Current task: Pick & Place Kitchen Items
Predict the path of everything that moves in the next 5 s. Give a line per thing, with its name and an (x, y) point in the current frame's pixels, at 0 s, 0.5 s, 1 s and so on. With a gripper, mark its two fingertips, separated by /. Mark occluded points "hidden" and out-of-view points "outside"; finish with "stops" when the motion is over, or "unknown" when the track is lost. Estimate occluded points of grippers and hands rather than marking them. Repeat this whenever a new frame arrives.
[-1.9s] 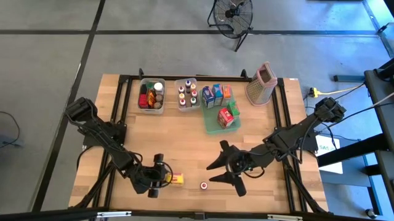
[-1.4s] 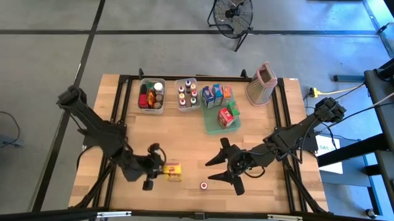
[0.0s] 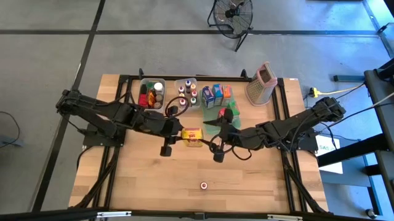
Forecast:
yellow carton: (192, 137) (193, 137) (193, 136) (193, 136) (193, 136) (193, 136) (200, 129) (210, 119) (213, 114) (213, 113) (212, 110)
robot's left gripper: (189, 134)/(189, 139) (190, 133)/(189, 138) (190, 132)/(189, 137) (192, 132)/(191, 137) (191, 132)/(190, 137) (193, 126)/(192, 135) (187, 122)/(187, 135) (167, 119)/(165, 132) (161, 118)/(161, 131) stops
robot's right gripper: (199, 137)/(204, 121) (196, 139)/(199, 124) (196, 139)/(198, 127) (197, 138)/(198, 128) (196, 138)/(197, 130) (196, 137)/(197, 129) (197, 136)/(198, 129) (220, 112)/(225, 107) (213, 114)/(219, 111) (211, 114)/(217, 111) (212, 110)/(217, 108)

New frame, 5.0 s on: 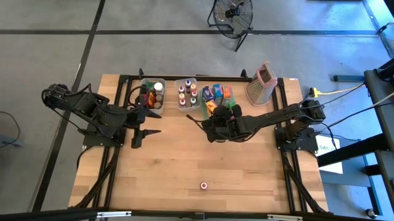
yellow carton: (212, 110) (209, 109) (207, 109) (207, 111) (206, 112) (206, 115) (206, 116) (207, 119) (209, 121) (212, 122) (212, 122)
robot's right gripper: (212, 110)/(217, 108) (209, 109)/(214, 107) (208, 109)/(213, 107) (206, 110)/(211, 107) (205, 112)/(210, 110) (203, 120)/(210, 115) (203, 118)/(210, 113) (205, 126)/(211, 121) (207, 132)/(213, 126) (214, 132)/(220, 127) (218, 132)/(223, 125)

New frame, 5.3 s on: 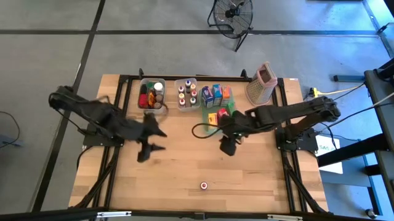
robot's left gripper: (166, 135)/(166, 147) (180, 157)/(176, 169) (194, 165)/(190, 178) (206, 175)/(204, 187) (205, 180)/(205, 192) (204, 177)/(204, 189) (204, 179)/(204, 191) stops
robot's right gripper: (219, 140)/(223, 132) (226, 170)/(225, 161) (227, 188)/(225, 176) (251, 219)/(244, 205) outside/(256, 220) outside outside/(256, 220) outside/(255, 219) outside/(254, 218) outside/(253, 217) outside/(251, 215)

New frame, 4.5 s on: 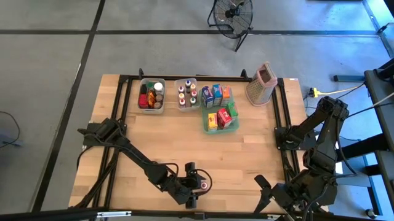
small red bottle with white cap: (204, 185) (204, 185) (204, 185) (204, 185) (204, 184) (203, 181) (194, 158) (183, 117) (179, 85) (178, 76) (180, 80)
robot's left gripper: (205, 180)/(206, 191) (206, 181)/(206, 190) (205, 180)/(205, 189) (205, 180)/(206, 188) (205, 181)/(205, 187) (204, 178)/(205, 184) (196, 164)/(198, 169) (174, 104)/(178, 108) (171, 70)/(174, 74) (178, 72)/(181, 76) (179, 75)/(181, 78)
robot's right gripper: outside/(253, 217) outside/(251, 215) outside/(250, 215) outside/(250, 214) outside/(250, 214) outside/(250, 214) outside (261, 220)/(252, 205) (242, 191)/(237, 177) (229, 173)/(228, 160) (221, 160)/(220, 148)

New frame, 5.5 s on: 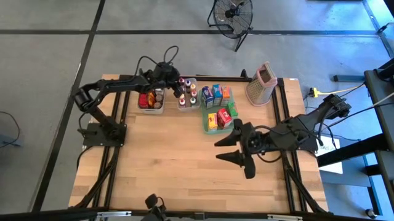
robot's left gripper: (181, 80)/(183, 83) (183, 82)/(185, 85) (184, 82)/(186, 86) (183, 82)/(186, 87) (179, 70)/(185, 77) (165, 61)/(170, 70) (152, 85)/(153, 94) (156, 113)/(155, 117) (145, 114)/(145, 114) (156, 129)/(156, 129) (158, 134)/(158, 134)
robot's right gripper: (216, 156)/(214, 145) (216, 156)/(214, 145) (215, 155)/(214, 144) (213, 156)/(212, 145) (211, 158)/(210, 148) (211, 158)/(210, 146) (208, 152)/(208, 141) (247, 141)/(246, 138) (265, 126)/(265, 125) (251, 143)/(251, 143) (249, 144)/(249, 144)

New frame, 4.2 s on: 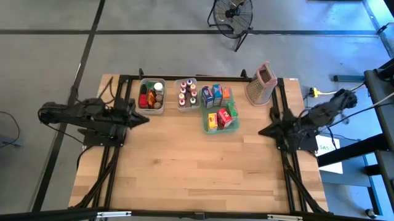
robot's left gripper: (150, 119)/(150, 119) (157, 131)/(157, 131) (157, 134)/(157, 134) (157, 137)/(157, 137) (158, 134)/(158, 134) stops
robot's right gripper: (259, 133)/(259, 132) (250, 144)/(250, 143) (248, 143)/(248, 143) (247, 143)/(247, 143) (246, 144)/(246, 144) (248, 152)/(248, 152) (254, 165)/(254, 165) (251, 162)/(251, 162) (249, 158)/(249, 158) (246, 142)/(246, 142) (245, 134)/(245, 134)

